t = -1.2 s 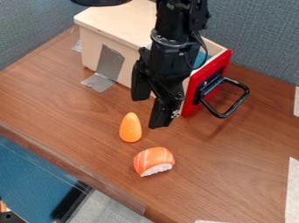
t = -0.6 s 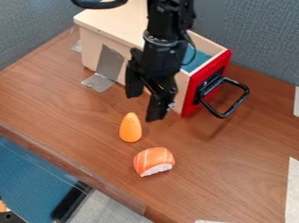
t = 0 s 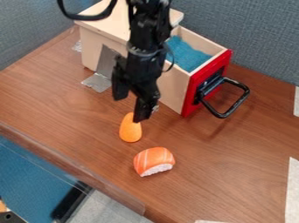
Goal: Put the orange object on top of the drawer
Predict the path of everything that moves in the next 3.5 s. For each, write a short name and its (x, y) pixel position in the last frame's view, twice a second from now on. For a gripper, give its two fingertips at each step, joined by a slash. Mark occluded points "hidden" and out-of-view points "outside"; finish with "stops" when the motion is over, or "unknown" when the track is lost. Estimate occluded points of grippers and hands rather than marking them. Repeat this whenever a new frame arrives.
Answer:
orange egg-shaped toy: (130, 128) (130, 128) (128, 128) (156, 62) (143, 25) (120, 5) (119, 15) (124, 20)
black robot gripper: (120, 98)/(140, 121) (116, 111)/(133, 132) (116, 119)/(129, 133) (140, 54)/(158, 64) (129, 20)/(146, 27) (107, 1)/(124, 6) (104, 12)/(125, 19) (116, 4)/(144, 14)

